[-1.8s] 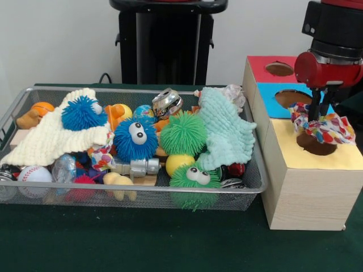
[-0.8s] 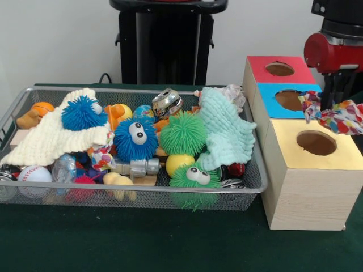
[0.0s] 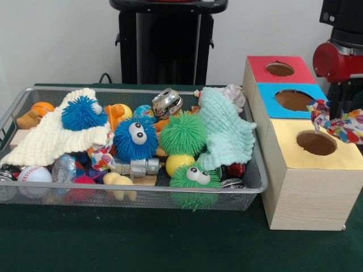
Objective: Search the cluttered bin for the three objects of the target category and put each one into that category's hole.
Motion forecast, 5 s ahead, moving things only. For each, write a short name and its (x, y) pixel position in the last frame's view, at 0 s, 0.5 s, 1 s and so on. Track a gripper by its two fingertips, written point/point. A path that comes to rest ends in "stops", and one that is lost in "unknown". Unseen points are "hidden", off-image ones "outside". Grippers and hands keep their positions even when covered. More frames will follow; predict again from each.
crumpled polka-dot paper: (340, 122) (334, 129) (324, 136) (315, 140) (318, 142) (323, 138) (325, 137) (323, 145) (322, 152) (322, 152) (319, 145)
robot gripper: (334, 120)/(343, 116) (326, 125)/(335, 121) (314, 131)/(323, 126) (305, 135)/(314, 130) (307, 137)/(316, 132) (316, 134)/(325, 129) (320, 133)/(329, 129) (316, 152)/(324, 148) (313, 168)/(322, 164) (313, 168)/(321, 164) (308, 147)/(316, 142)

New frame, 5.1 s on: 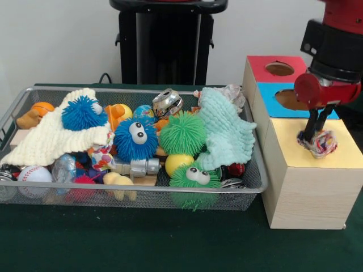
robot gripper: (307, 140)/(315, 135) (307, 125)/(330, 123) (315, 121)/(338, 119) (313, 118)/(338, 115) (296, 125)/(328, 122) (272, 136)/(309, 131) (242, 144)/(281, 137) (193, 157)/(233, 148) (134, 159)/(176, 151) (97, 146)/(140, 140) (91, 129)/(129, 124)

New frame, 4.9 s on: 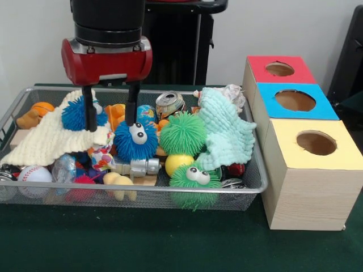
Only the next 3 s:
robot gripper: (91, 131)/(130, 125) (90, 124)/(125, 119) (90, 141)/(122, 135) (108, 164)/(137, 155) (121, 173)/(149, 163) (93, 170)/(123, 161) (74, 153)/(106, 147)

